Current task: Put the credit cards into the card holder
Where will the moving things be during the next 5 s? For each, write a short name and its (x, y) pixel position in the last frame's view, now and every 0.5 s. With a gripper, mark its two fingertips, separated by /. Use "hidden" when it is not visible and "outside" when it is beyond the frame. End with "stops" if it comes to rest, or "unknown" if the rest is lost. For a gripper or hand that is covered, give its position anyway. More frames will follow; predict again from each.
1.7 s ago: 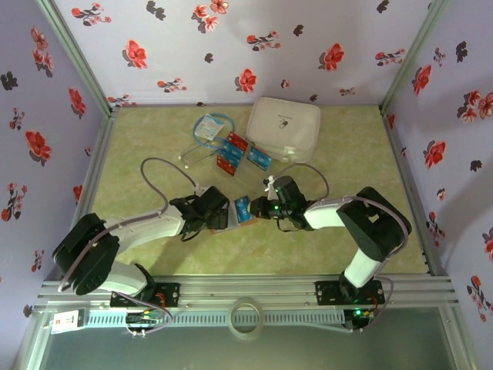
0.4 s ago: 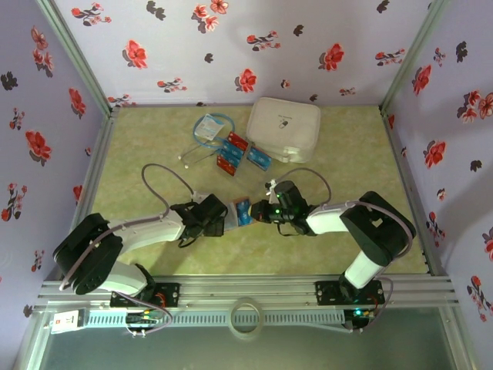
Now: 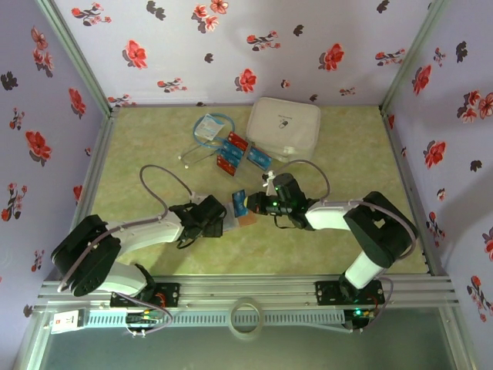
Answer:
blue credit card: (240, 203) (235, 204) (234, 206) (234, 207) (234, 209) (234, 212) (233, 214) (232, 214) stops
robot's left gripper: (188, 224)/(215, 225) (187, 224)/(214, 225) (187, 224)/(214, 225) (187, 224)/(214, 225) (187, 224)/(214, 225) (187, 224)/(214, 225) (187, 224)/(214, 225) (186, 224)/(214, 225) (186, 224)/(213, 225) (185, 224)/(212, 225) (172, 220)/(199, 214)
robot's right gripper: (246, 202)/(246, 202) (241, 202)/(241, 202) (241, 205)/(241, 205) (241, 206)/(241, 206) (240, 207)/(240, 207) (241, 211)/(241, 211) (241, 213)/(241, 213) (239, 213)/(239, 213) (238, 213)/(238, 213) (234, 213)/(236, 214) (228, 211)/(238, 212)

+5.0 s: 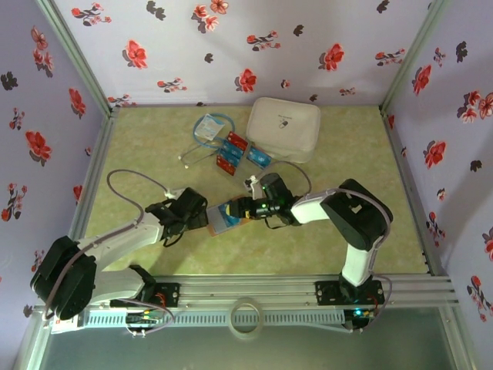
robot's left gripper: (171, 221)/(199, 215) (172, 227)/(199, 221) (177, 229)/(204, 224) (179, 228)/(206, 223) (180, 226)/(207, 222) (181, 226)/(208, 222) (181, 226)/(208, 222) (181, 225)/(208, 221) (181, 225)/(208, 221) (180, 224)/(207, 220) (172, 212)/(199, 206)
robot's right gripper: (229, 211)/(238, 212) (235, 207)/(250, 206) (245, 200)/(246, 200) (243, 208)/(243, 208) (238, 213)/(238, 213) (232, 215)/(232, 215) (240, 206)/(240, 206) (235, 213)/(235, 213) (231, 216)/(231, 216) (228, 217)/(233, 216) (239, 196)/(252, 194)

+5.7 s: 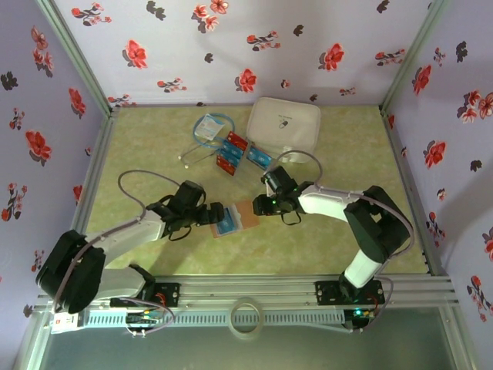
robot's left gripper: (195, 216)/(219, 212) (203, 216)/(227, 212) (207, 212)/(231, 208) (215, 202)/(238, 198) (234, 200)/(256, 196) (235, 205)/(257, 201) (233, 205)/(255, 201) (205, 189)/(228, 181) (189, 197)/(213, 190) (190, 204)/(216, 200) (202, 207)/(227, 207)
robot's right gripper: (257, 208)/(267, 208) (259, 211)/(259, 211) (257, 211)/(257, 211) (255, 211)/(256, 211) (257, 205)/(266, 206) (269, 201)/(291, 202) (279, 188)/(302, 190) (248, 212)/(251, 212) (239, 219)/(239, 219) stops

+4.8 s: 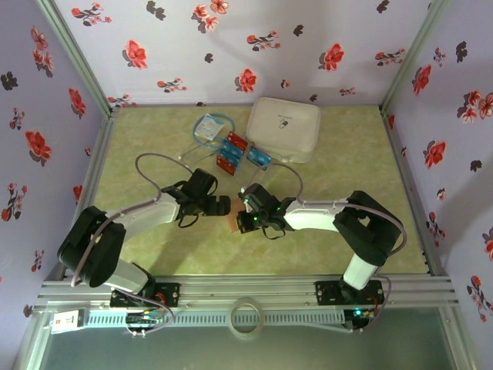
robot's right gripper: (240, 222)/(240, 222) (240, 221)/(240, 221) (251, 200)/(263, 199) (252, 202)/(260, 201) (254, 204)/(258, 203) (253, 203)/(256, 203) (254, 202)/(255, 202) (249, 202)/(249, 202) (241, 206)/(241, 206) (238, 210)/(239, 210) (238, 212)/(238, 212)

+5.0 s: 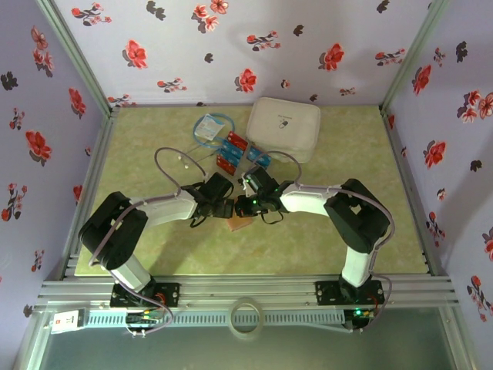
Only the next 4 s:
robot's left gripper: (200, 204)/(226, 207) (200, 204)/(226, 207) (200, 204)/(226, 207) (200, 199)/(227, 203) (172, 163)/(201, 160) (129, 173)/(160, 169) (128, 176)/(156, 172) (133, 172)/(160, 170) (134, 172)/(161, 170)
robot's right gripper: (238, 212)/(238, 212) (238, 210)/(238, 210) (238, 210)/(238, 210) (239, 199)/(260, 203) (282, 171)/(310, 174) (338, 165)/(365, 177) (340, 173)/(367, 181) (341, 168)/(367, 175) (337, 169)/(362, 175)

